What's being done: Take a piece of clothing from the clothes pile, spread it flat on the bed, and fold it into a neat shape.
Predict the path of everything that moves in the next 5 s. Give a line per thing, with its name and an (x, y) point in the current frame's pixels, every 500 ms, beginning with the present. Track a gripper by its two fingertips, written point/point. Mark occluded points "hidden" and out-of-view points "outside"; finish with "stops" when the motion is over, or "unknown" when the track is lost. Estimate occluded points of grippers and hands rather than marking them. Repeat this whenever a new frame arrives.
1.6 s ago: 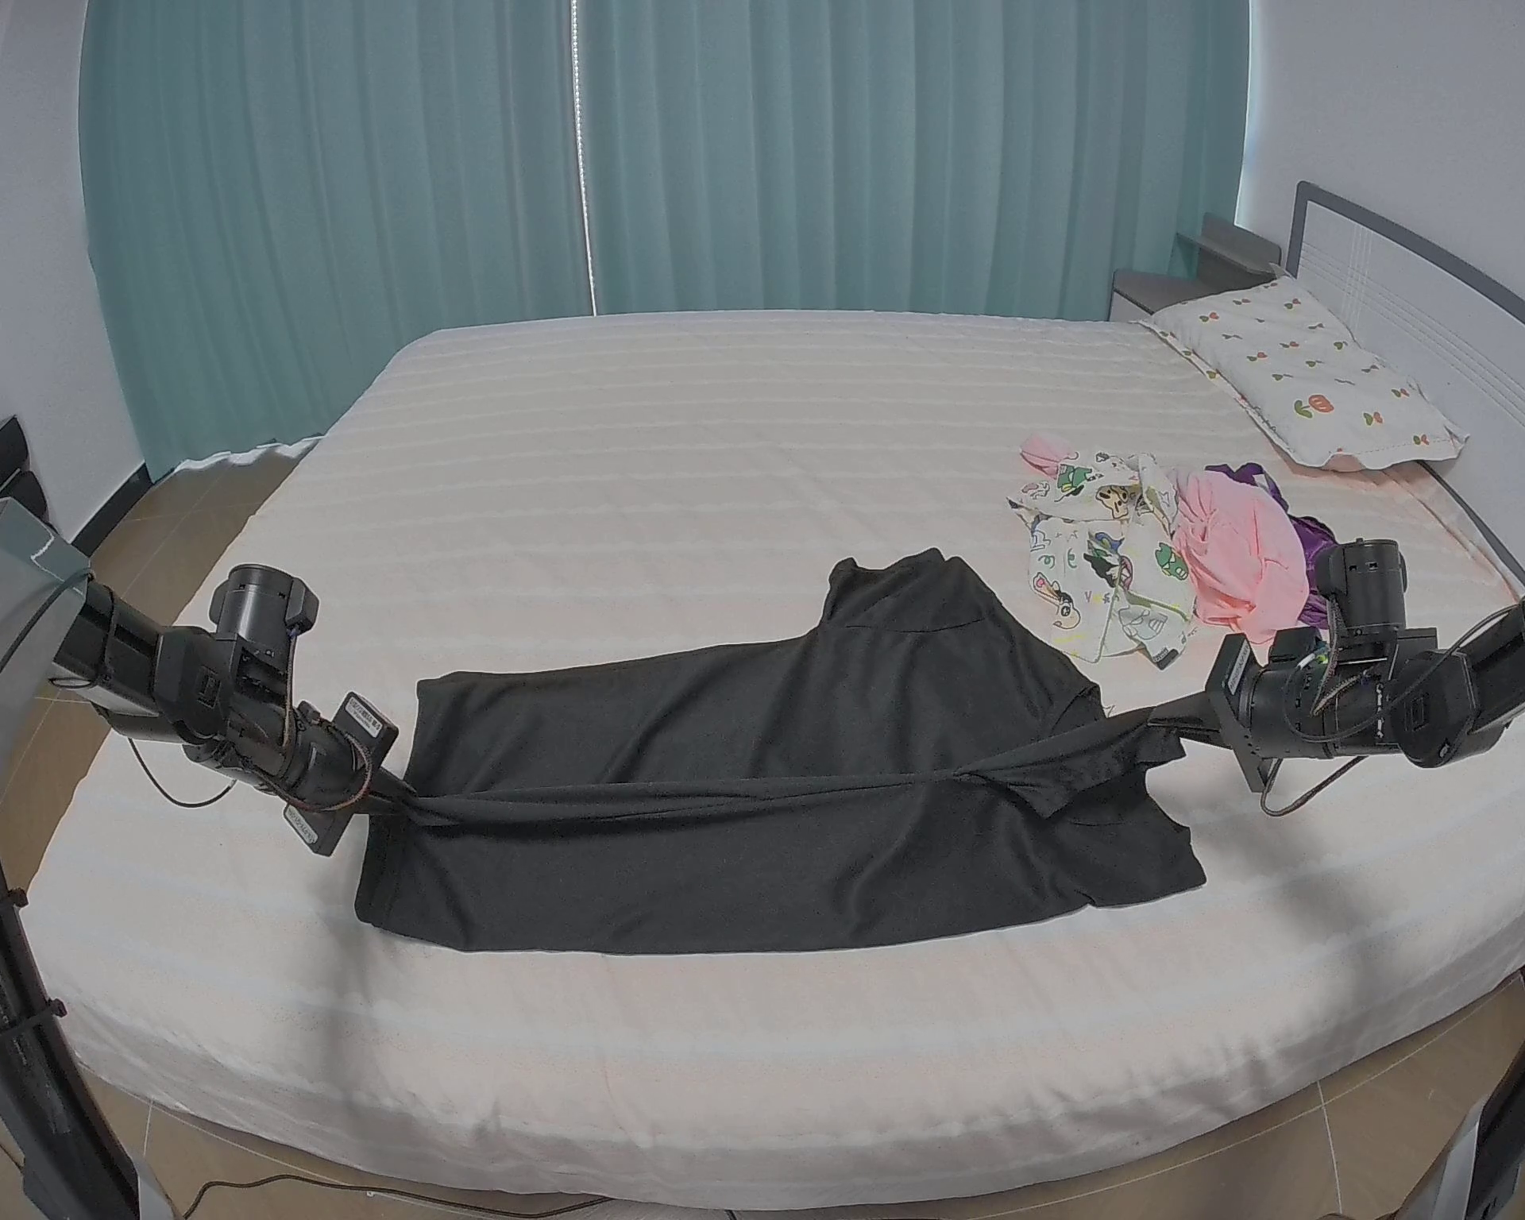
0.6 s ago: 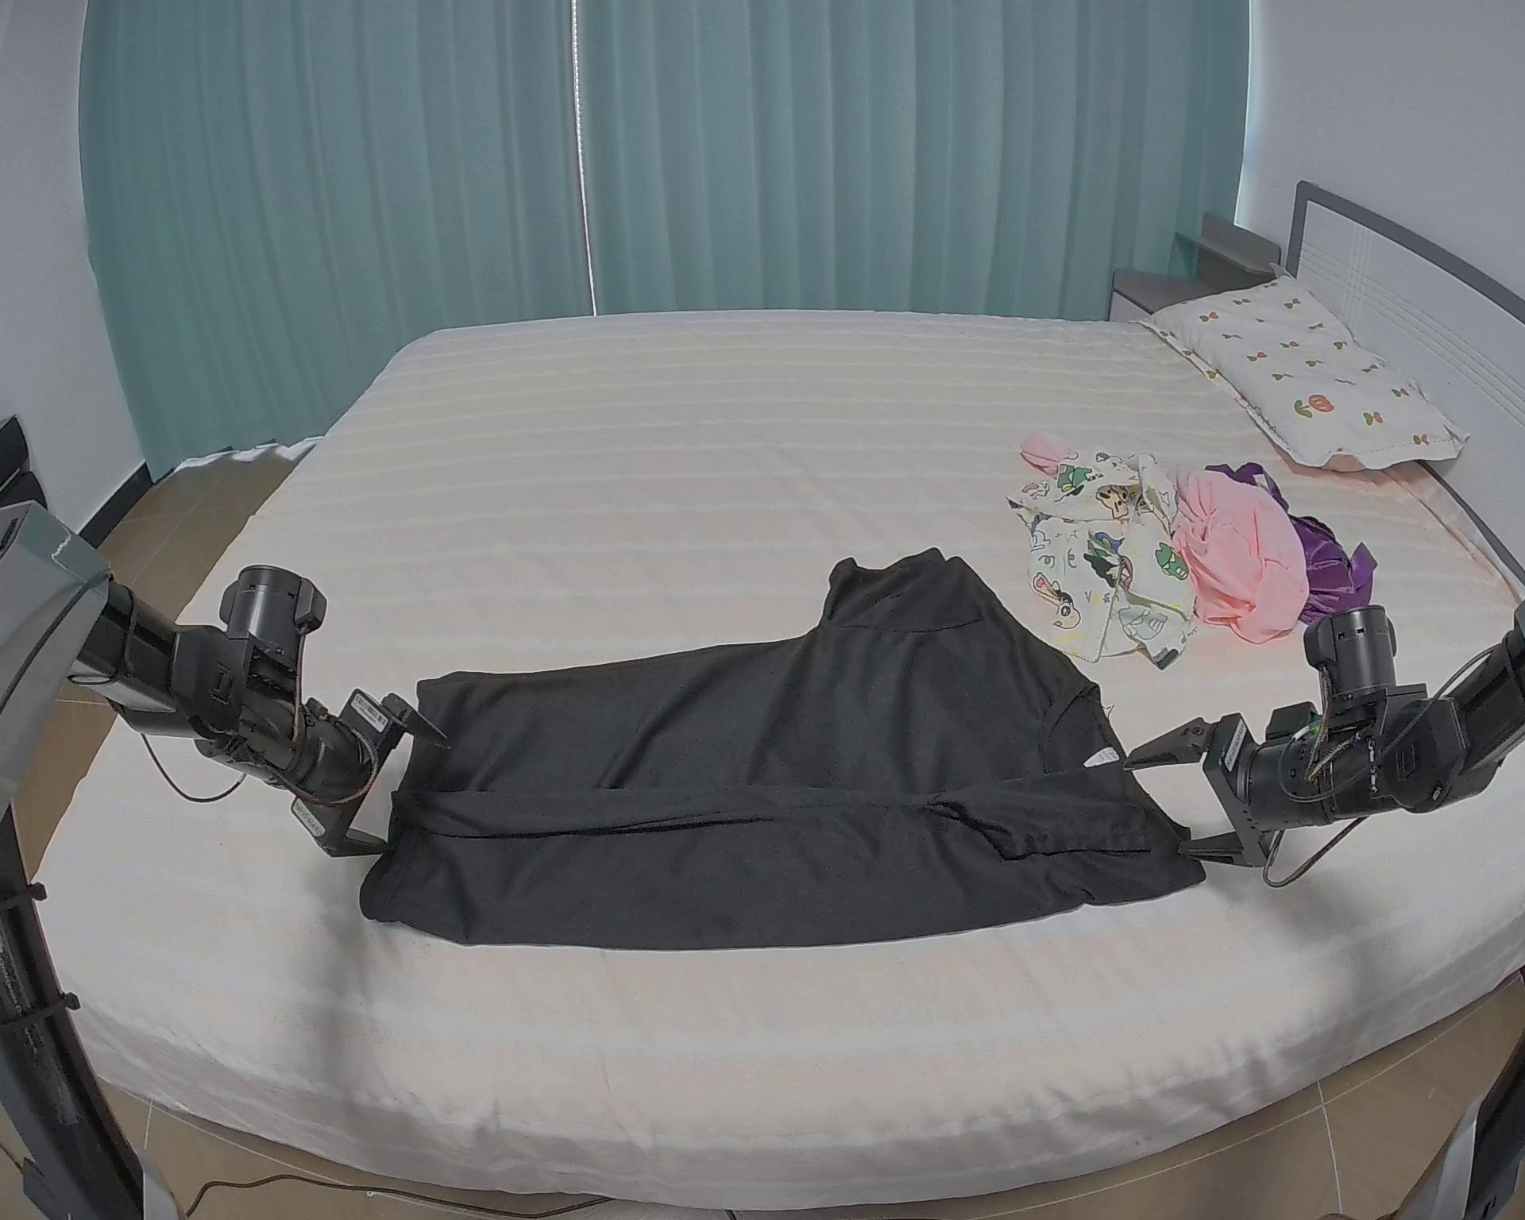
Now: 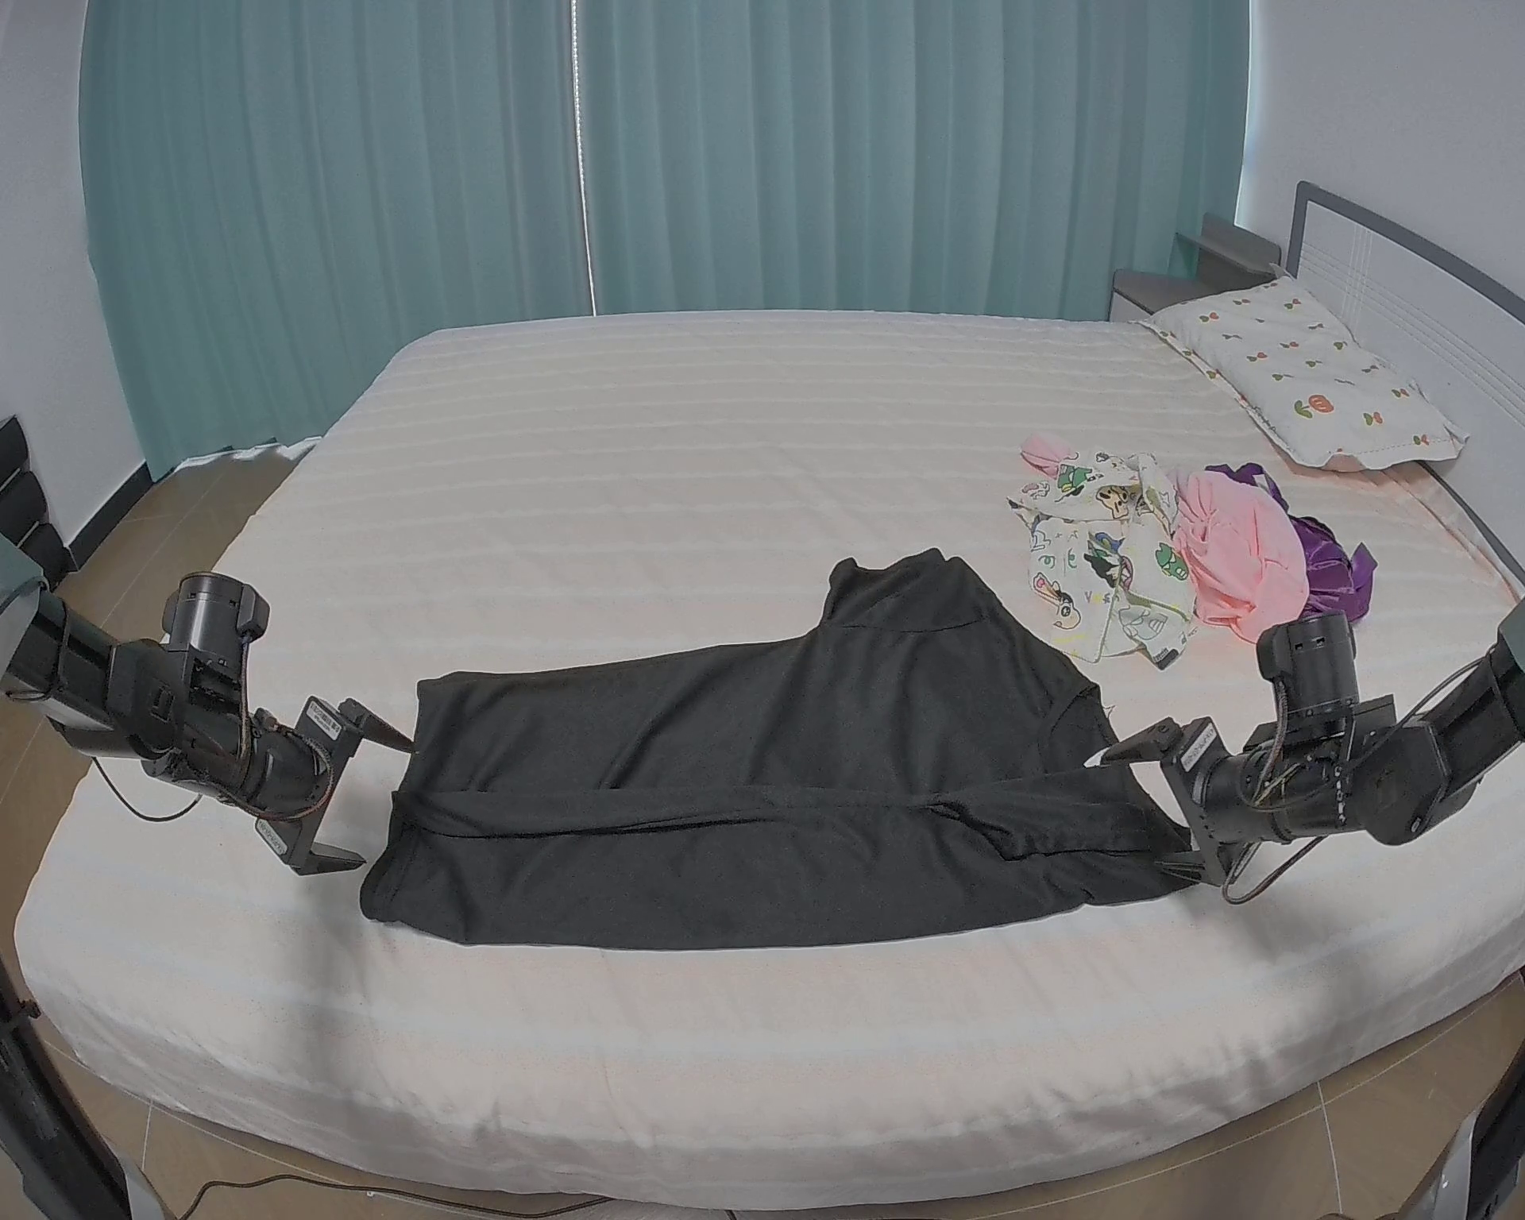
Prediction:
robot's left gripper: (363, 856)/(412, 751) (359, 857)/(405, 748) (363, 859)/(409, 749) (365, 862)/(410, 752) (365, 863)/(411, 753) (365, 863)/(411, 753) (365, 863)/(411, 753) (366, 867)/(412, 758) (368, 870)/(414, 762) (369, 825)/(416, 719) (404, 837)/(461, 743)
robot's right gripper: (1112, 753)/(1163, 850) (1073, 751)/(1116, 856) (1054, 745)/(1096, 848) (1081, 807)/(1084, 812) (1097, 808)/(1099, 814) (1122, 779)/(1125, 785) (1132, 732)/(1135, 738) (1148, 768)/(1152, 773) (1110, 766)/(1188, 851) (1108, 771)/(1178, 850) (1104, 765)/(1171, 841)

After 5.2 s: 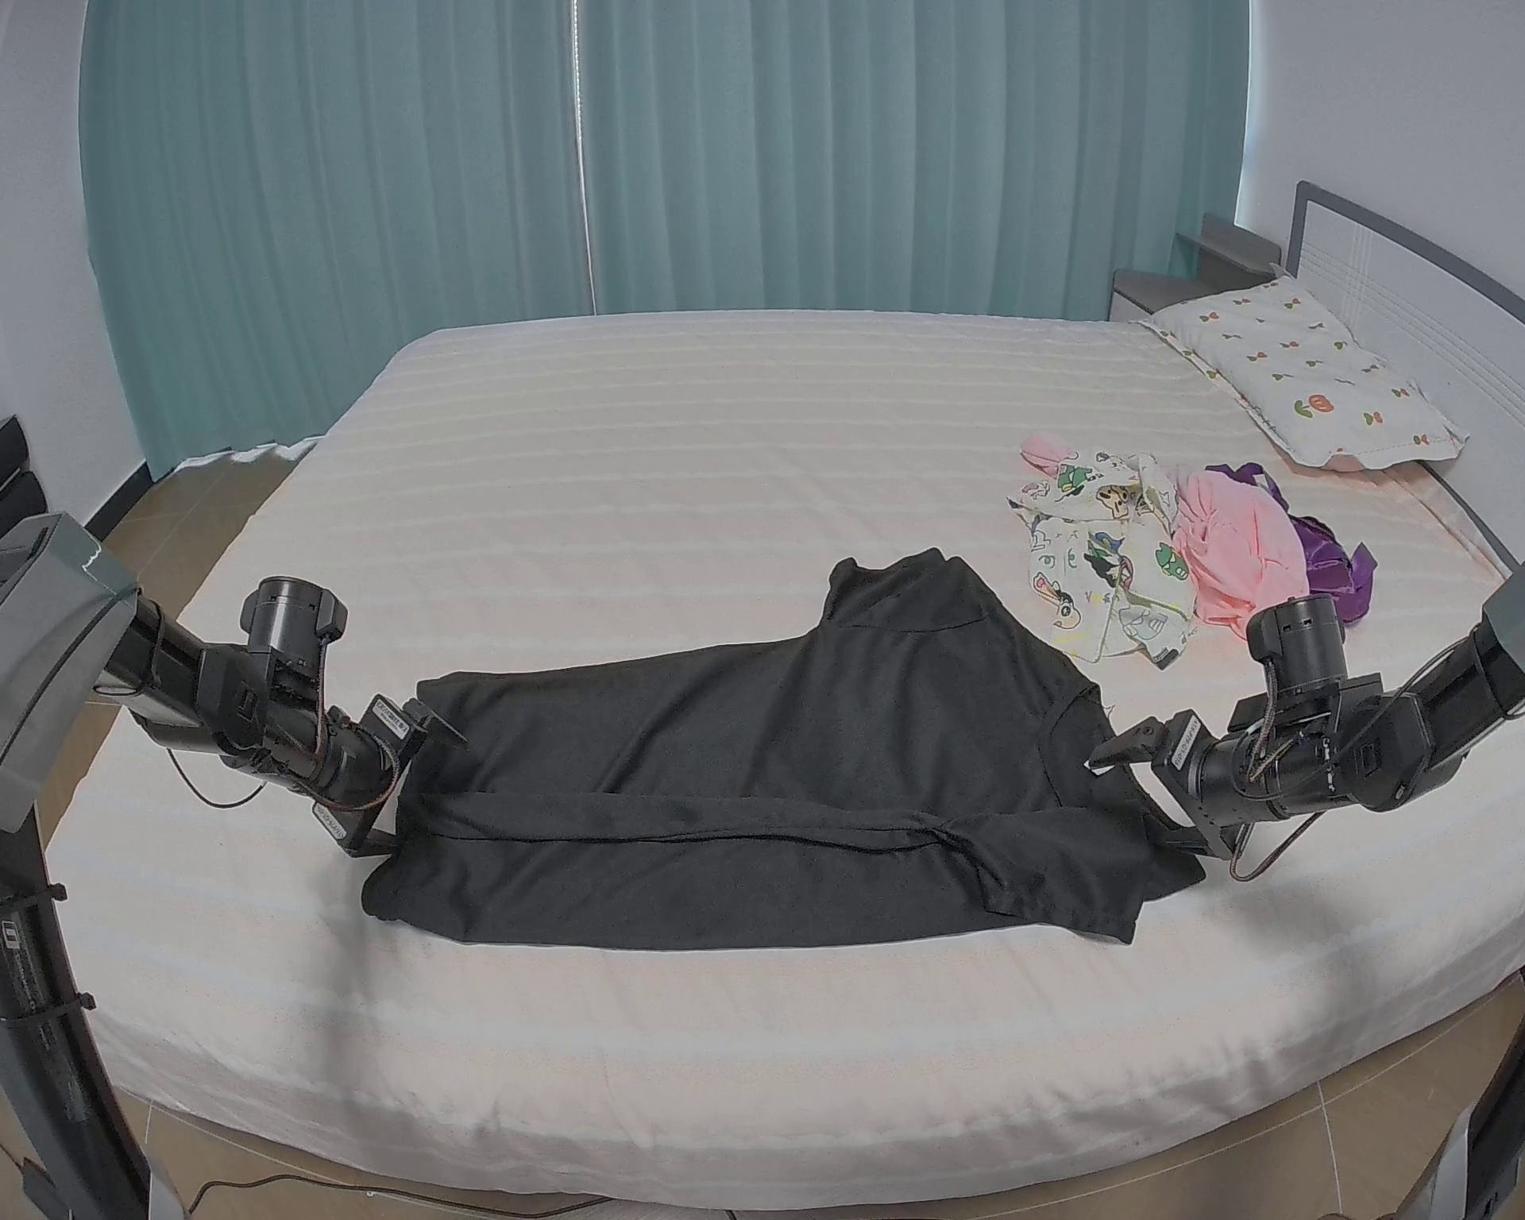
robot's left gripper: (410, 841)/(466, 748) (411, 847)/(466, 753) (435, 810)/(439, 803) (423, 812)/(427, 805) (418, 809)/(422, 802) (399, 843)/(441, 759) (387, 824)/(436, 723) (412, 784)/(414, 779) (404, 762)/(406, 756) (371, 812)/(410, 708) (356, 895)/(406, 794)
robot's right gripper: (1097, 756)/(1162, 832) (1092, 749)/(1155, 825) (1116, 791)/(1125, 802) (1146, 760)/(1149, 764) (1152, 746)/(1155, 750) (1124, 705)/(1170, 787) (1143, 691)/(1179, 786) (1143, 691)/(1180, 786) (1139, 698)/(1176, 792) (1143, 703)/(1181, 797) (1158, 748)/(1200, 840)

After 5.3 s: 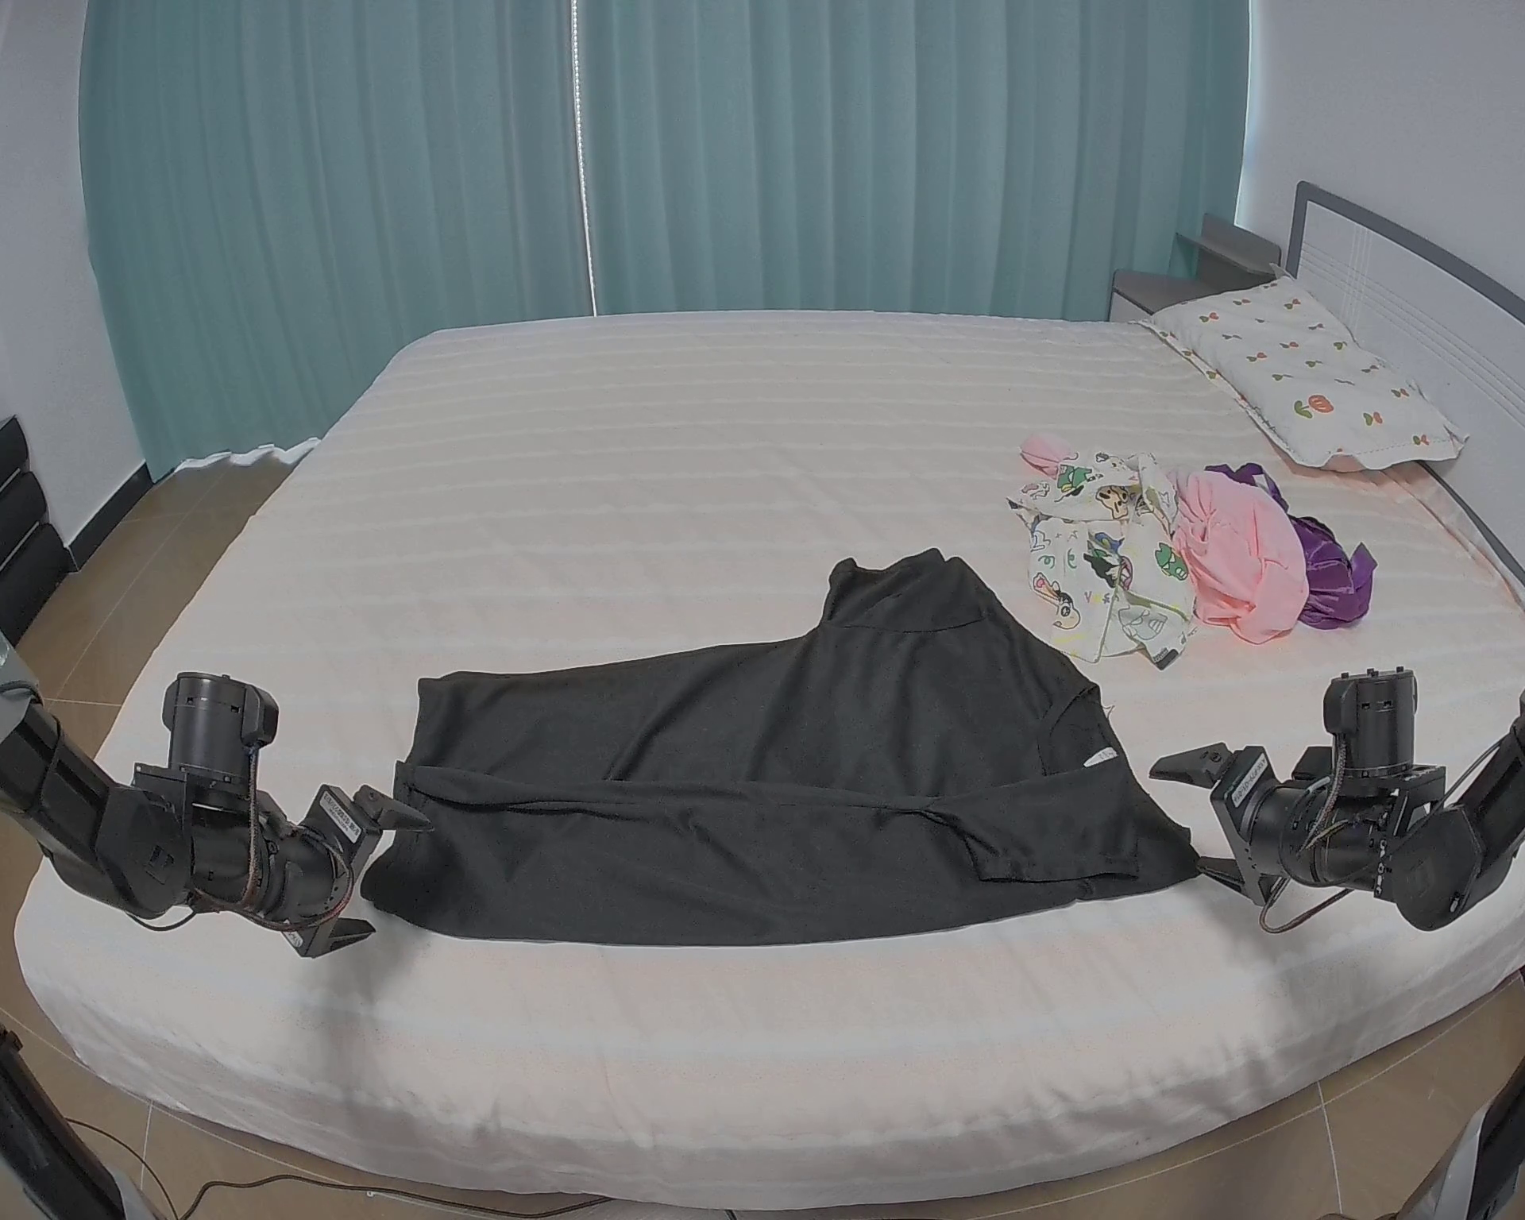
black t-shirt: (803, 779) (803, 779) (803, 779) (800, 779) (799, 777) (798, 781) (798, 803) (796, 840) (795, 853) stops
robot's left gripper: (372, 925)/(426, 827) (386, 930)/(445, 835) (415, 891)/(419, 885) (384, 884)/(387, 878) (378, 881)/(381, 875) (377, 888)/(380, 882) (361, 907)/(365, 900) (351, 968)/(356, 962) (320, 1022)/(382, 933) (317, 901)/(388, 819) (364, 879)/(412, 828)
robot's right gripper: (1159, 763)/(1202, 853) (1159, 772)/(1203, 862) (1150, 802)/(1198, 890) (1116, 826)/(1165, 917) (1082, 802)/(1131, 889) (1115, 856)/(1118, 860) (1150, 866)/(1153, 871) (1161, 920)/(1164, 924) (1140, 886)/(1196, 958) (1186, 824)/(1235, 899) (1153, 814)/(1209, 872)

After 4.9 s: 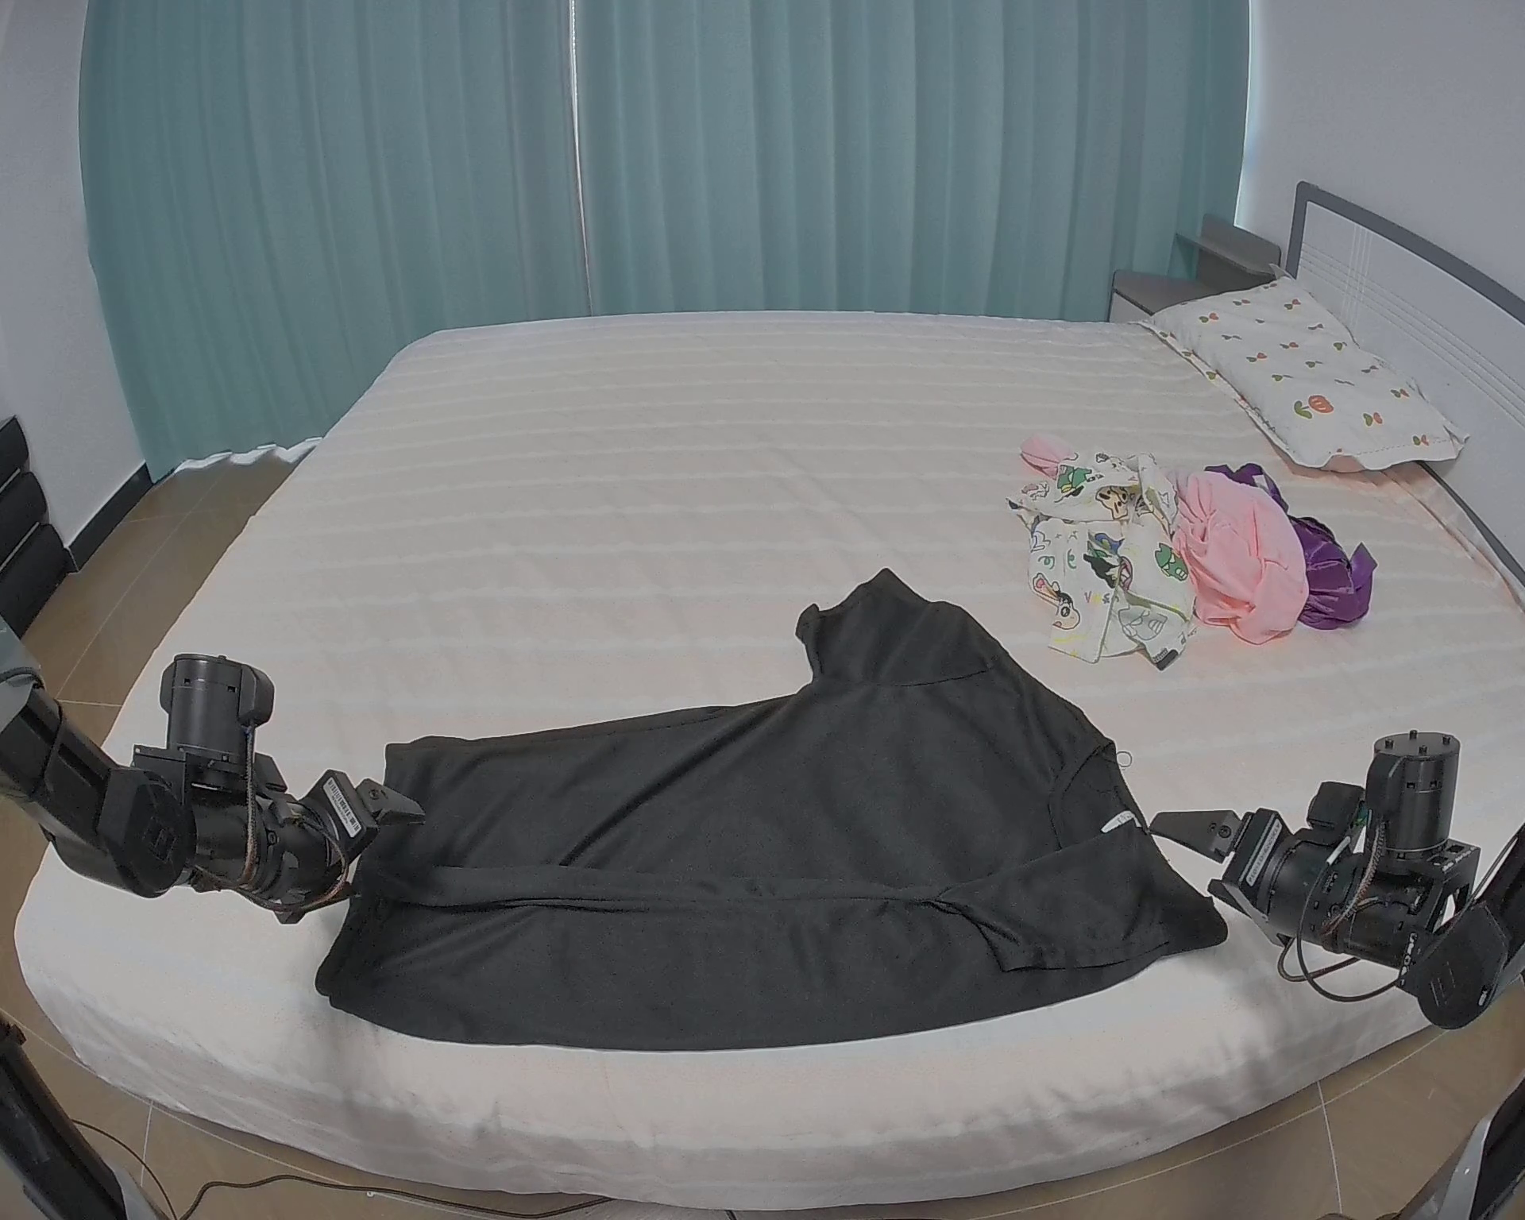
robot's left gripper: (352, 887)/(420, 816) (390, 869)/(394, 865) (385, 870)/(389, 866) (385, 871)/(389, 867) (376, 871)/(380, 867) (364, 864)/(368, 860) (346, 866)/(349, 861) (353, 868)/(357, 864) (326, 880)/(390, 798) (349, 772)/(415, 697) (405, 755)/(422, 738)
robot's right gripper: (1162, 815)/(1217, 878) (1116, 806)/(1179, 850) (1090, 799)/(1153, 844) (1131, 829)/(1134, 831) (1153, 780)/(1156, 783) (1148, 764)/(1151, 766) (1143, 745)/(1146, 748) (1118, 779)/(1121, 782) (1113, 716)/(1169, 762) (1112, 698)/(1167, 747) (1087, 702)/(1142, 748)

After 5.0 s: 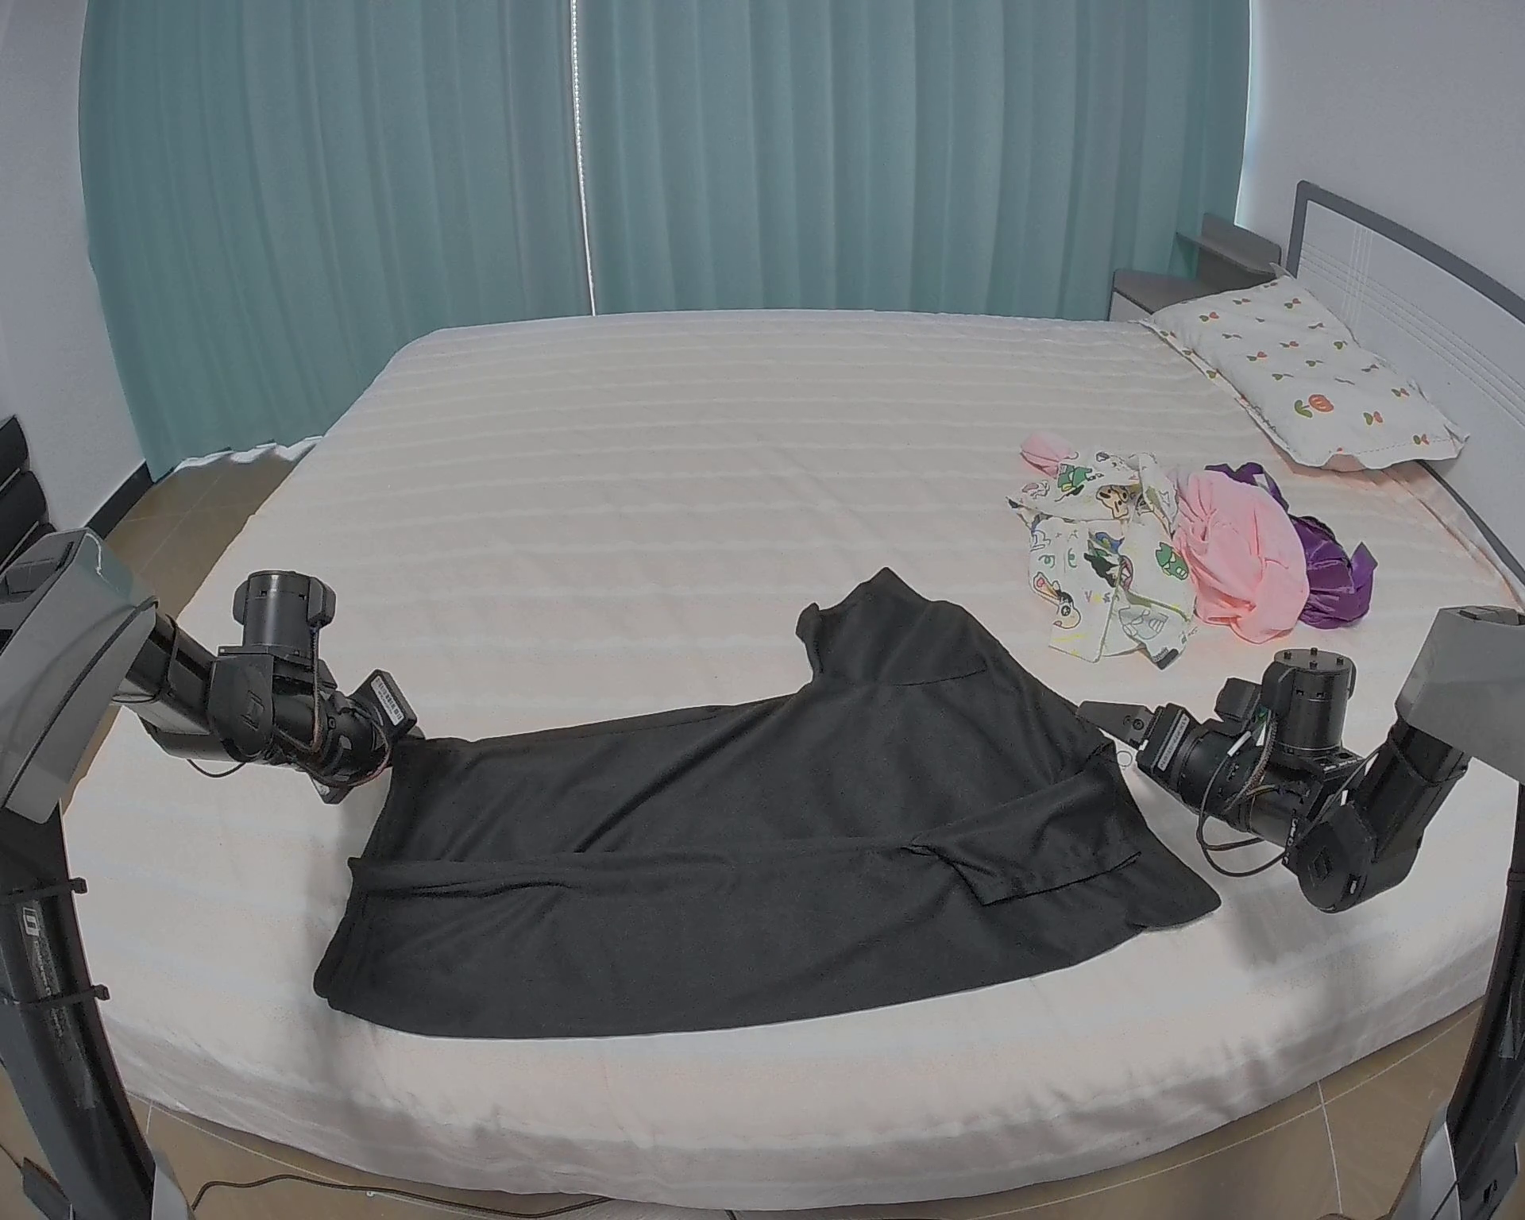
black t-shirt: (786, 844) (774, 836) (770, 832) (760, 877) (758, 896) (758, 896) (760, 892) (760, 884) (760, 880) (761, 890) (766, 914)
robot's left gripper: (405, 755)/(422, 738) (384, 711)/(388, 707) (379, 698)/(382, 694) (376, 710)/(380, 705) (376, 740)/(379, 735) (374, 745)/(378, 741) (372, 743)/(376, 738) (370, 730)/(374, 726) (363, 720)/(367, 715) (350, 730)/(354, 725) (342, 792)/(346, 788)
robot's right gripper: (1087, 702)/(1142, 748) (1081, 685)/(1138, 732) (1080, 686)/(1137, 733) (1064, 676)/(1122, 722) (996, 655)/(1060, 692) (959, 673)/(1022, 701) (999, 668)/(1003, 670) (1044, 634)/(1047, 637) (1063, 641)/(1066, 644) (1078, 648)/(1081, 651) (1106, 734)/(1109, 737)

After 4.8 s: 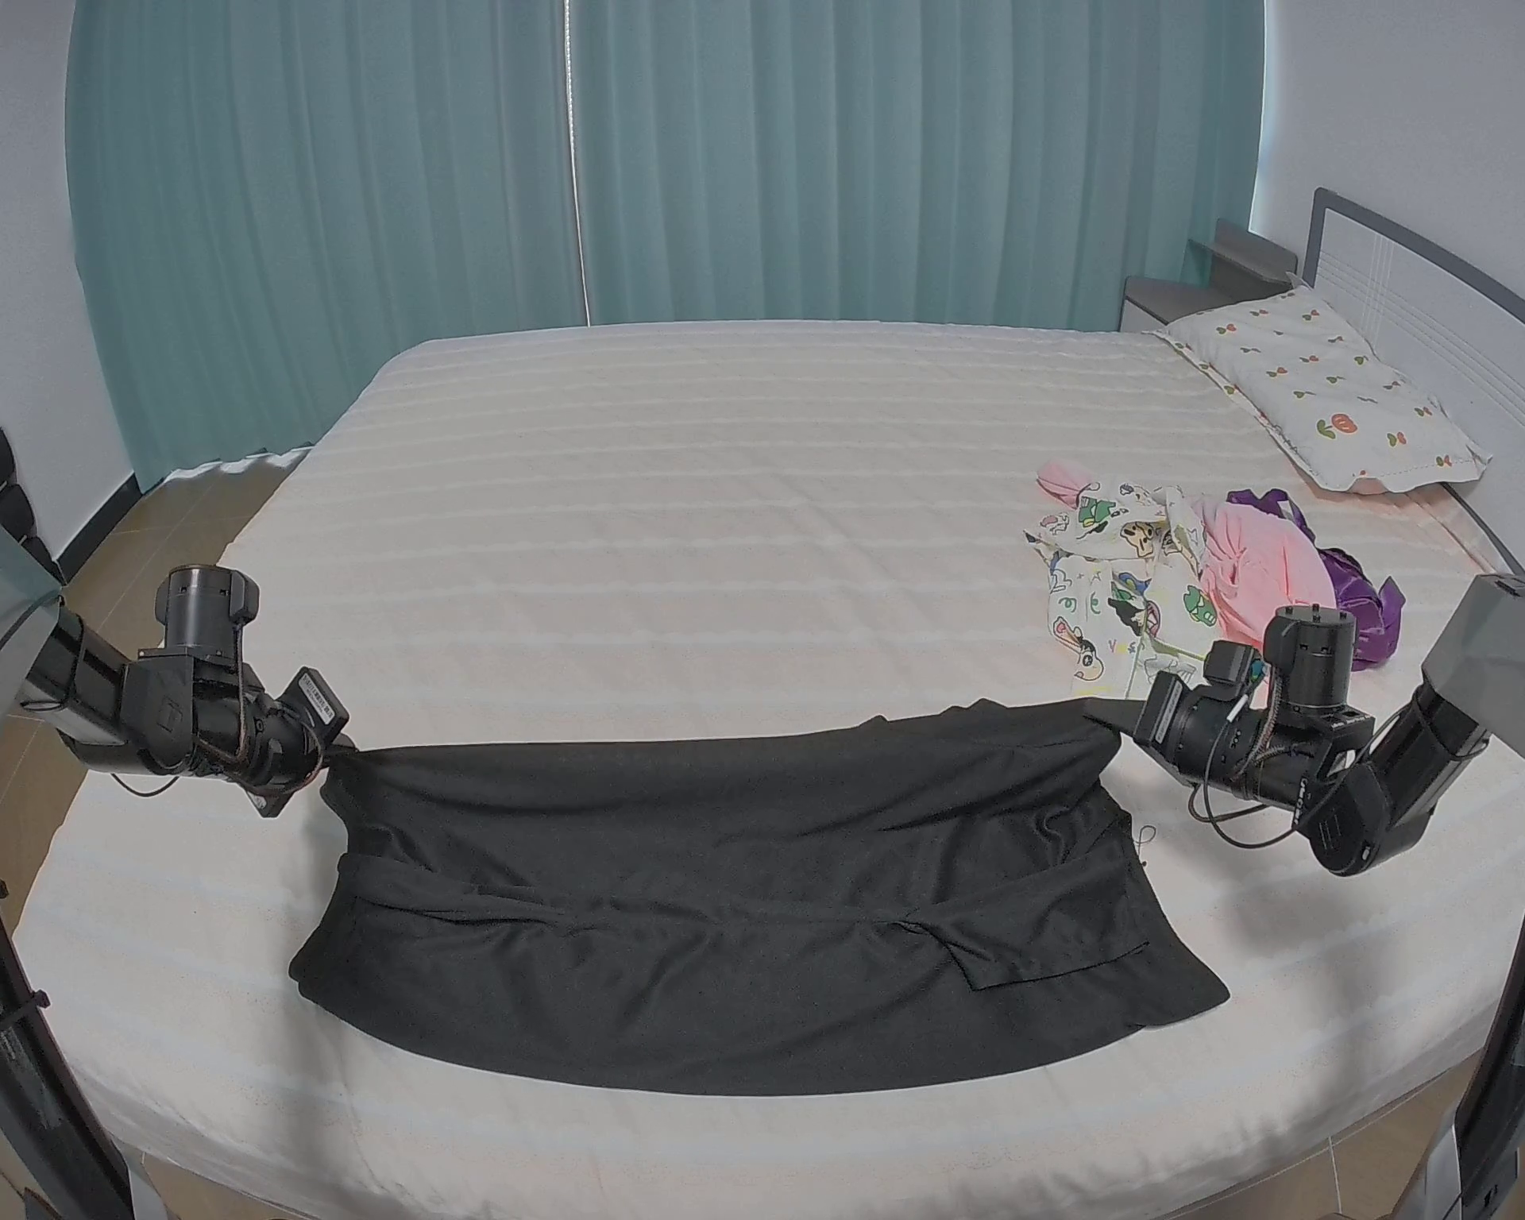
black t-shirt: (762, 898) (772, 936) stops
robot's left gripper: (347, 751)/(351, 746) (340, 857)/(344, 853) (332, 919)/(369, 888) (305, 927)/(367, 845) (295, 900)/(340, 804) (292, 905)/(337, 808) (294, 911)/(339, 814) (295, 914)/(340, 818) (300, 897)/(350, 802) (315, 937)/(379, 844) (322, 946)/(391, 856)
robot's right gripper: (1095, 696)/(1098, 699) (1112, 798)/(1115, 800) (1089, 848)/(1130, 864) (1084, 756)/(1138, 797) (1022, 772)/(1081, 813) (1026, 803)/(1047, 816) (1067, 838)/(1071, 840) (1064, 873)/(1106, 896) (1084, 850)/(1145, 898) (1098, 839)/(1152, 907) (1096, 849)/(1151, 917)

